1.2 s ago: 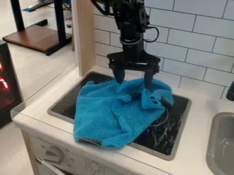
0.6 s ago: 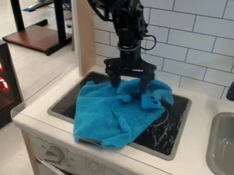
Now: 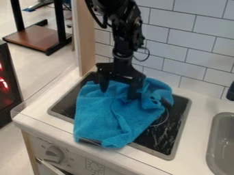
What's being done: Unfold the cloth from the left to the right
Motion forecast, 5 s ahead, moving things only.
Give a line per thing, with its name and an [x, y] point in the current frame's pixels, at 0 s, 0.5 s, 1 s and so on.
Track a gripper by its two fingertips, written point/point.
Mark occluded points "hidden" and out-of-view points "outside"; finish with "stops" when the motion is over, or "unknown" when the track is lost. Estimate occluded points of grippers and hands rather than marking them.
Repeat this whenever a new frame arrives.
blue cloth: [119, 110] [119, 110] [119, 109] [119, 109] [119, 109] [120, 109] [124, 111] [127, 112] [133, 115] [135, 118] [136, 119]
black robot gripper: [103, 92]/[131, 100] [108, 97]/[131, 105] [112, 100]/[131, 106] [117, 102]/[130, 106] [121, 103]/[129, 106] [128, 106]/[132, 107] [148, 114]/[153, 116] [168, 123]/[173, 125] [181, 139]/[186, 141] [178, 163]/[183, 165] [176, 166]/[188, 173]

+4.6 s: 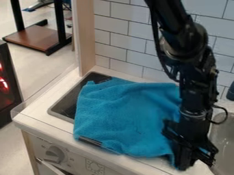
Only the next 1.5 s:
black robot gripper: [178, 168]/[183, 170] [176, 165]/[190, 174] [178, 148]/[203, 165] [186, 127]/[218, 144]

